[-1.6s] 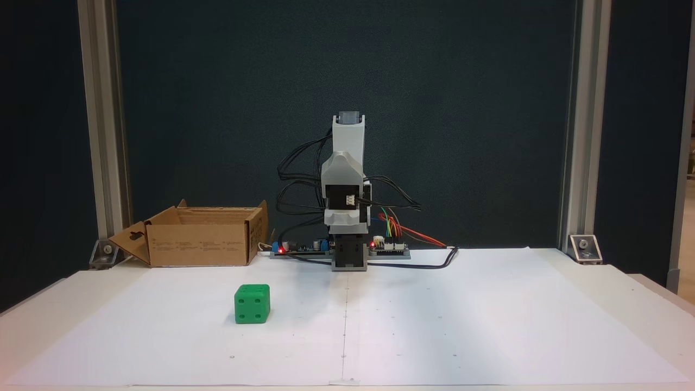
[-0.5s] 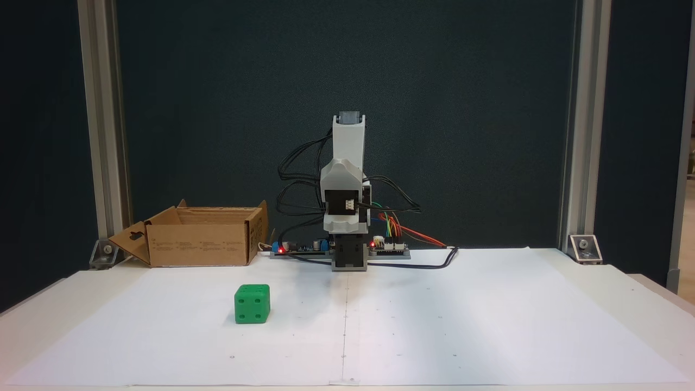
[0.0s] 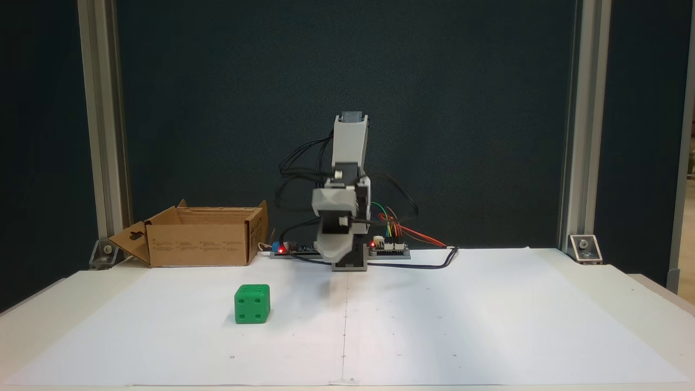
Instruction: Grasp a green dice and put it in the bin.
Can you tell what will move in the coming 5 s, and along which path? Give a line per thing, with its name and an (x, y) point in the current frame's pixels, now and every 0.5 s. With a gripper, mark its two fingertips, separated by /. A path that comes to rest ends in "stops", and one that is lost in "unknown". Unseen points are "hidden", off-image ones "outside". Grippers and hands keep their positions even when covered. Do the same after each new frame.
gripper: (334, 188)/(336, 233) (287, 114)/(296, 163) (263, 179)/(283, 194) (279, 205)/(293, 203) (261, 221)/(274, 216) (244, 241)/(259, 234) (243, 259)/(258, 249) (246, 272)/(260, 260) (248, 290)/(260, 275) (245, 302)/(257, 286) (246, 319)/(259, 302)

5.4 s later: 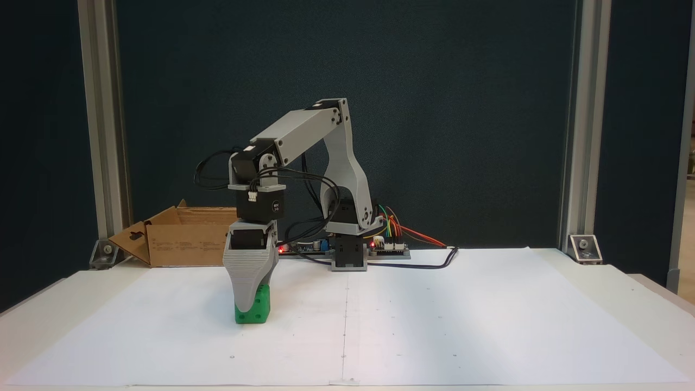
green dice: (252, 304) (252, 304) (252, 304) (253, 303) (254, 302) (264, 282) (285, 198) (250, 169) (209, 191) hidden hidden
gripper: (242, 320)/(255, 304) (240, 325)/(253, 309) (240, 328)/(252, 313) (238, 333)/(251, 316) (241, 332)/(251, 319) (250, 316)/(256, 308) (281, 211)/(290, 209) (222, 176)/(240, 180) (181, 188)/(199, 192) (166, 212)/(183, 216) (140, 182)/(176, 195)

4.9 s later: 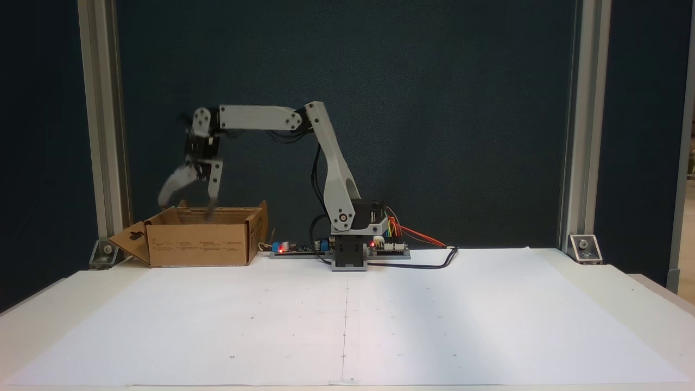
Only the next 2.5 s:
gripper: (150, 202)/(185, 210) (119, 135)/(162, 164) (289, 139)/(306, 172) (342, 176)/(346, 213) (345, 203)/(348, 244) (344, 167)/(347, 215)

